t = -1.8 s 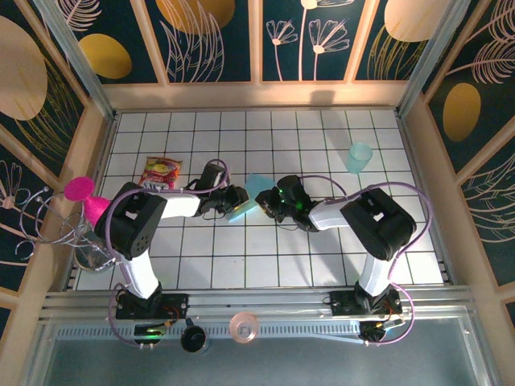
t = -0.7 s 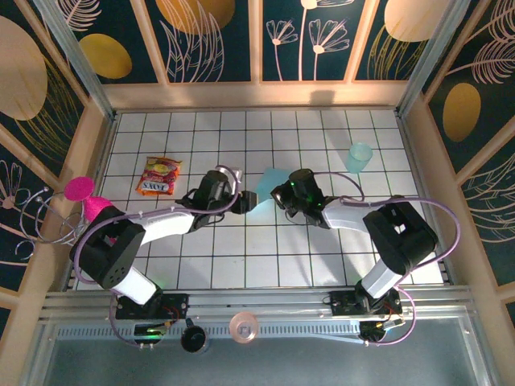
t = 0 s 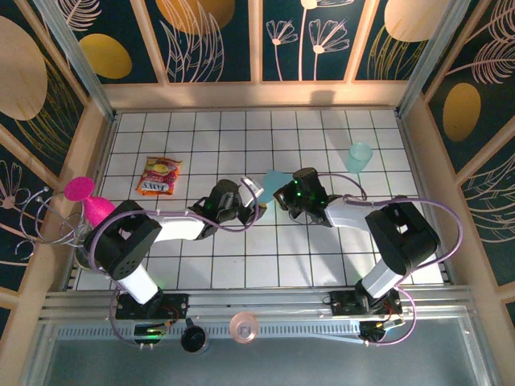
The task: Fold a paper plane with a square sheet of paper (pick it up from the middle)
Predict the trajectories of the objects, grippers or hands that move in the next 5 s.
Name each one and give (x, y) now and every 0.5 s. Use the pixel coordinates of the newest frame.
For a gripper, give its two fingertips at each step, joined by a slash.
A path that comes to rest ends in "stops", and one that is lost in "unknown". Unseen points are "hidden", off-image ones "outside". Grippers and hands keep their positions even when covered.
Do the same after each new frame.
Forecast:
light blue paper plane: (274, 188) (277, 190) (278, 191) (278, 191) (277, 195) (276, 198) (271, 199) stops
robot's left gripper: (253, 194)/(264, 205) (259, 198)/(267, 208) (262, 199)/(265, 203) (263, 203)/(266, 206) (264, 210)/(267, 213) (268, 213)/(270, 214) (265, 207)/(267, 207) (263, 209)/(265, 209) (263, 209)/(265, 208) (259, 210)/(264, 209) (256, 212)/(261, 211)
robot's right gripper: (275, 196)/(275, 196) (274, 197)/(274, 197) (273, 197)/(274, 197) (280, 183)/(285, 194) (292, 181)/(298, 193) (292, 188)/(303, 197) (282, 195)/(293, 202) (274, 192)/(286, 198) stops

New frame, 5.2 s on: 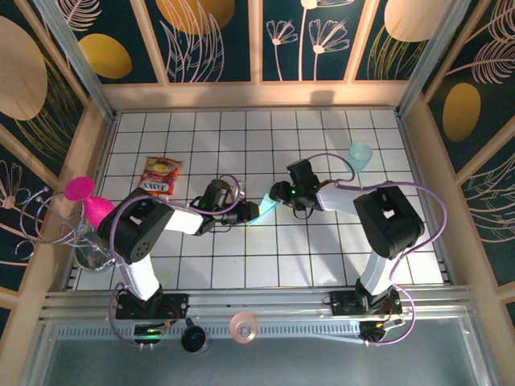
robot's right gripper: (273, 195)/(285, 200) (273, 196)/(285, 201) (274, 197)/(285, 202) (274, 189)/(286, 194) (261, 196)/(267, 198) (260, 198)/(266, 201) (261, 200)/(267, 203) stops

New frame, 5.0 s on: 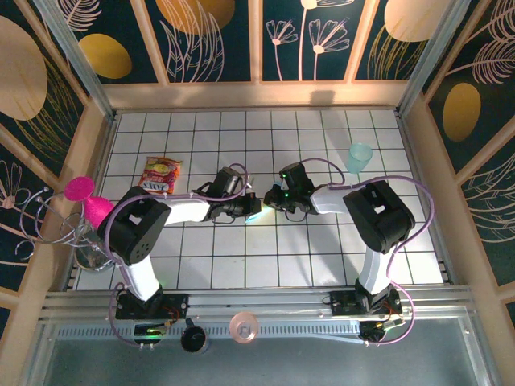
robot's left gripper: (261, 208)/(261, 208) (260, 210)/(260, 210) (257, 210)/(257, 210) (259, 211)/(260, 211) (256, 212)/(257, 212) (256, 213)/(256, 213) (254, 215)/(254, 215) (252, 214)/(253, 214) (257, 211)/(257, 211) (257, 213)/(257, 213) (253, 217)/(253, 217)

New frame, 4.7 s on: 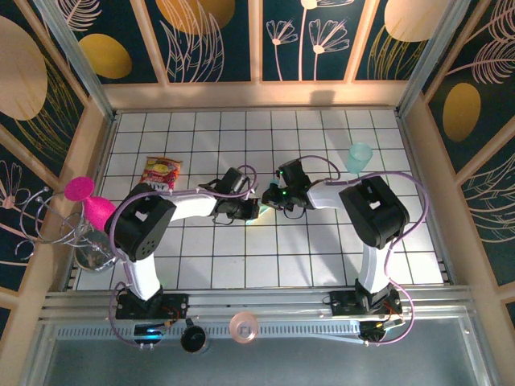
robot's left gripper: (256, 215)/(256, 215) (251, 219)/(251, 219) (246, 223)/(246, 223) (239, 223)/(239, 223) (253, 214)/(253, 214) (255, 214)/(255, 214) (255, 213)/(255, 213) (255, 214)/(255, 214) (255, 214)/(255, 214) (254, 215)/(254, 215) (262, 200)/(266, 200)
robot's right gripper: (263, 201)/(264, 202) (263, 201)/(264, 202) (263, 201)/(264, 202) (263, 201)/(264, 202) (263, 201)/(264, 201) (263, 200)/(264, 200) (271, 189)/(272, 189) (273, 193)/(274, 193) (277, 189)/(277, 189) (282, 170)/(289, 172) (284, 178)/(293, 180)

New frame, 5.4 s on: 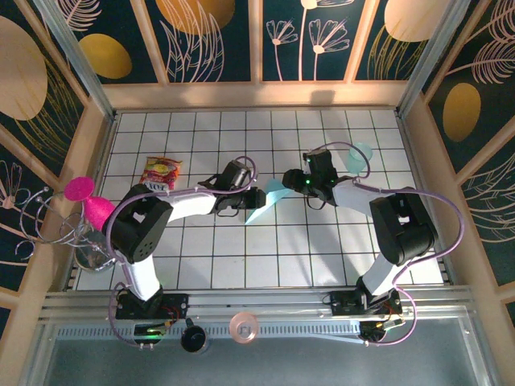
robot's left gripper: (258, 200)/(264, 200) (267, 199)/(271, 200) (268, 203)/(273, 204) (263, 204)/(265, 204) (261, 205)/(262, 205) (261, 204)/(261, 204) (261, 204)/(261, 204) (260, 205)/(260, 205) (260, 205)/(260, 205) (252, 183)/(261, 182) (208, 191)/(230, 185)
robot's right gripper: (285, 179)/(295, 182) (285, 179)/(296, 183) (286, 180)/(297, 183) (286, 181)/(298, 185) (280, 189)/(292, 191) (270, 187)/(273, 188) (267, 195)/(268, 196) (268, 193)/(268, 193) (289, 174)/(290, 175) (288, 161)/(297, 165) (260, 185)/(275, 191)

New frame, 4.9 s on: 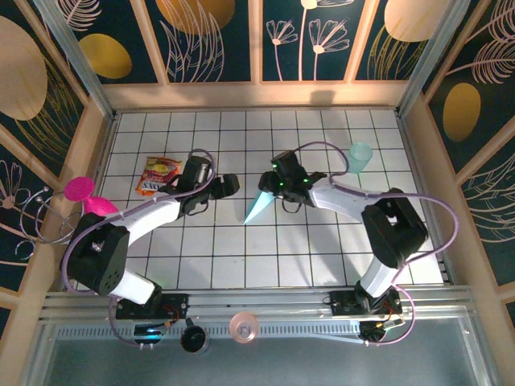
light blue paper plane: (266, 196) (266, 196) (265, 197) (265, 196) (266, 185) (258, 191) (259, 201) (262, 200) (262, 201) (261, 194) (258, 196)
robot's left gripper: (215, 187)/(235, 182) (204, 192)/(228, 185) (204, 193)/(229, 186) (205, 193)/(229, 187) (199, 190)/(222, 181) (214, 192)/(229, 184) (231, 201)/(242, 196) (243, 201)/(250, 197) (251, 196)/(252, 196) (243, 191)/(243, 191) (241, 195)/(241, 195)
robot's right gripper: (264, 183)/(279, 189) (262, 190)/(277, 195) (268, 193)/(278, 197) (273, 200)/(275, 201) (272, 177)/(272, 177) (262, 191)/(262, 191) (268, 198)/(268, 198) (270, 198)/(270, 198) (271, 199)/(271, 199) (275, 194)/(275, 194) (276, 196)/(278, 197)

